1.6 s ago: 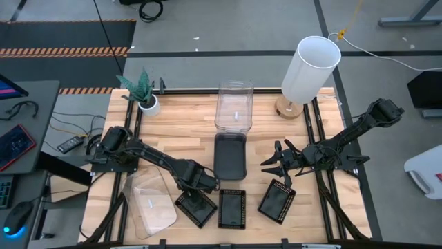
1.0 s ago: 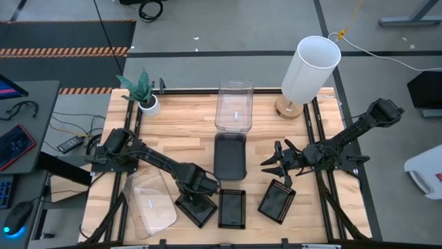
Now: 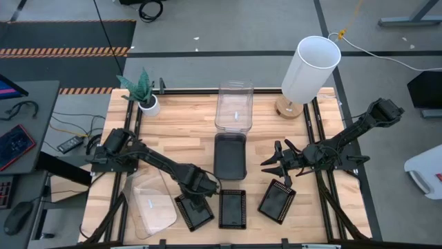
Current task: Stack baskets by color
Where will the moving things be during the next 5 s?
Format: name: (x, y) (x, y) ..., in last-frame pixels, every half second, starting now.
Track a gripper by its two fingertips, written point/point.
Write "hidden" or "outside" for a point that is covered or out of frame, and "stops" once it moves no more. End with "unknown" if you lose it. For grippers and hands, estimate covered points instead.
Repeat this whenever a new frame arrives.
black perforated basket: (194, 210) (211, 209) (227, 207) (228, 216) (220, 215) (221, 214) (224, 214) stops
black perforated basket: (232, 209) (232, 209) (232, 209) (232, 210) (225, 214) stops
robot's left gripper: (189, 192)/(190, 193) (194, 193)/(194, 193) (228, 186)/(228, 186) (234, 195)/(234, 195) (223, 194)/(223, 194) (231, 196)/(230, 199) (228, 189)/(226, 197) (213, 187)/(212, 192) (189, 175)/(189, 178) (166, 203)/(167, 205) (156, 214)/(157, 216)

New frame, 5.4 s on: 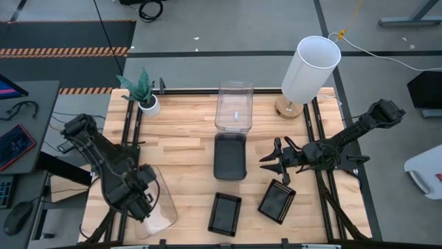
clear plastic bin: (151, 202) (151, 202) (151, 202) (151, 202) (155, 203) (163, 201) (167, 191) (171, 176) (180, 161) stops
robot's left gripper: (141, 176)/(143, 180) (139, 167)/(141, 170) (138, 170)/(142, 176) (137, 170)/(141, 178) (141, 177)/(141, 178) (149, 177)/(149, 177) (154, 164)/(154, 164) (164, 148)/(164, 148) (179, 134)/(179, 134) (185, 133)/(185, 135) (186, 125)/(186, 134)

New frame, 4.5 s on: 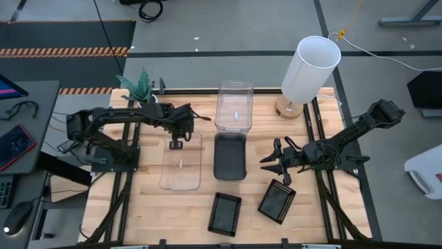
clear plastic bin: (182, 160) (182, 160) (182, 159) (182, 159) (182, 159) (180, 157) (182, 141) (193, 109) (213, 90) (234, 83) (235, 95)
robot's left gripper: (185, 133)/(185, 135) (185, 125)/(185, 133) (188, 174)/(188, 183) (185, 182)/(186, 197) (184, 184)/(184, 195) (184, 187)/(184, 188) (179, 173)/(179, 174) (190, 142)/(190, 142) (216, 121)/(216, 121) (236, 113)/(236, 113) (234, 122)/(234, 122)

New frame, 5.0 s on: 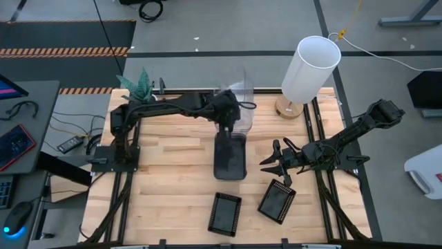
clear plastic bin: (235, 95) (233, 98) (232, 100) (230, 101) (227, 99) (224, 101) (225, 106) stops
clear plastic bin: (234, 107) (233, 108) (232, 109) (231, 110) (230, 110) (225, 111) stops
robot's left gripper: (234, 122)/(234, 122) (228, 128)/(228, 128) (228, 123)/(228, 129) (228, 123)/(228, 130) (224, 125)/(224, 126) (221, 128)/(221, 128) (221, 123)/(221, 130) (221, 141)/(221, 148) (208, 182)/(206, 187) (203, 184)/(202, 189) (194, 169)/(193, 175)

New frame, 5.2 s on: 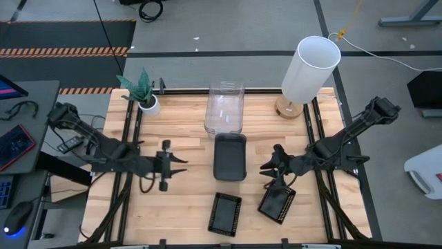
black perforated basket: (277, 201) (277, 201) (277, 201) (277, 201) (277, 201) (276, 203) (269, 207) (249, 221) (233, 227) (229, 216) (232, 218)
robot's left gripper: (188, 163)/(188, 169) (176, 144)/(176, 150) (169, 132)/(170, 137) (167, 134)/(167, 136) (171, 144)/(171, 144) (172, 154)/(172, 154) stops
robot's right gripper: (260, 173)/(260, 169) (257, 173)/(257, 169) (269, 180)/(270, 175) (280, 182)/(283, 174) (278, 190)/(281, 180) (275, 191)/(276, 187) (269, 190)/(270, 190) (251, 200)/(251, 199) (233, 204)/(233, 204) (229, 195)/(229, 195) (236, 196)/(236, 196)

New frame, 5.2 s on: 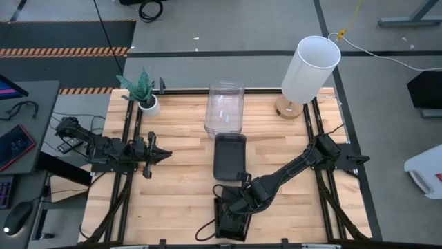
robot's right gripper: (235, 198)/(235, 198) (230, 200)/(230, 199) (230, 202)/(230, 198) (225, 204)/(225, 199) (236, 195)/(236, 190) (249, 188)/(248, 186) (262, 181)/(262, 180) (269, 172)/(269, 172) (270, 172)/(270, 172) (272, 158)/(272, 158) (278, 154)/(278, 154)

